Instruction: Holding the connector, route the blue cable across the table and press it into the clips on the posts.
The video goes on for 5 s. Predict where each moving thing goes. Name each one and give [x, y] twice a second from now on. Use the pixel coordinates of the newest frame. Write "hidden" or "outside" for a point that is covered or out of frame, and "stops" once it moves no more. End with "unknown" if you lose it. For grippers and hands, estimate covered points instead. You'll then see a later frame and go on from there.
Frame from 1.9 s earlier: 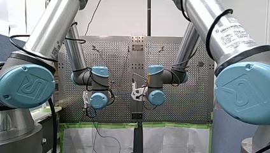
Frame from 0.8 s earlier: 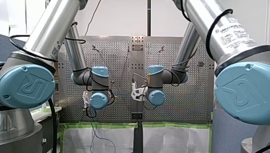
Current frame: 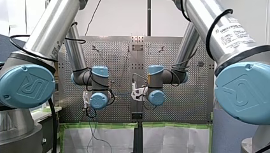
blue cable with connector: [100, 116] [101, 116] [101, 116] [101, 116] [102, 116] [102, 117] [104, 119] [104, 120] [102, 118] [99, 111] [94, 105]
robot's left gripper: [110, 92] [110, 92] [110, 92] [110, 92] [110, 92] [110, 92] [109, 89] [109, 89] [105, 85] [101, 71] [93, 62]
robot's right gripper: [144, 91] [144, 91] [144, 91] [144, 91] [144, 91] [144, 91] [147, 96] [149, 112] [142, 101] [133, 83] [126, 63]

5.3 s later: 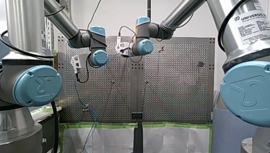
blue cable with connector: [91, 101] [89, 97] [88, 96] [86, 94] stops
robot's left gripper: [92, 60] [90, 56] [85, 51] [82, 55] [86, 52] [89, 51] [88, 50] [84, 47] [88, 49] [90, 49] [90, 51]
robot's right gripper: [123, 54] [120, 53] [119, 50] [116, 45] [113, 41] [109, 36] [108, 42] [109, 43] [112, 44] [113, 44] [116, 46]

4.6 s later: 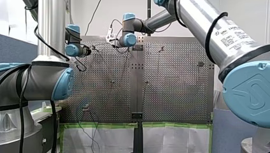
robot's left gripper: [90, 50] [90, 50] [88, 51] [80, 51] [79, 53] [79, 54] [86, 51] [90, 44] [97, 45] [100, 49] [101, 50]
robot's right gripper: [113, 45] [117, 47] [120, 48] [119, 49] [118, 48] [117, 48] [118, 49] stops

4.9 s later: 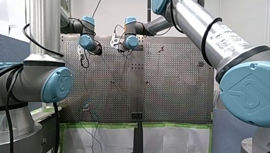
blue cable with connector: [91, 93] [91, 93] [91, 93] [91, 93] [92, 94] [93, 94] [94, 95] [94, 95] [95, 95] stops
robot's left gripper: [101, 51] [103, 48] [102, 47] [100, 51] [100, 59] [99, 66] [103, 71] [105, 78] [104, 84] stops
robot's right gripper: [119, 50] [119, 50] [119, 50] [118, 50] [119, 54] [120, 64] [123, 72] [123, 78] [125, 82] [125, 82] [128, 82]

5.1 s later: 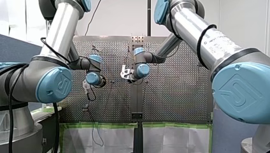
robot's left gripper: [104, 82] [103, 77] [102, 79] [101, 83] [104, 82] [110, 75] [117, 80] [121, 79] [122, 79] [124, 84] [122, 90]
robot's right gripper: [129, 81] [131, 79] [132, 79] [134, 81] [134, 83] [134, 83] [135, 83] stops

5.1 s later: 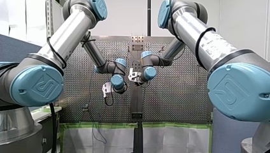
blue cable with connector: [99, 94] [99, 94] [99, 94] [100, 91] [102, 87] [103, 82] [104, 77] stops
robot's left gripper: [122, 90] [124, 88] [121, 81] [120, 77] [120, 69] [119, 58] [120, 47] [123, 50] [120, 50] [119, 50] [120, 52]
robot's right gripper: [136, 83] [136, 83] [136, 83] [137, 75] [140, 66] [143, 56] [143, 41] [142, 42] [143, 49] [145, 49] [148, 49]

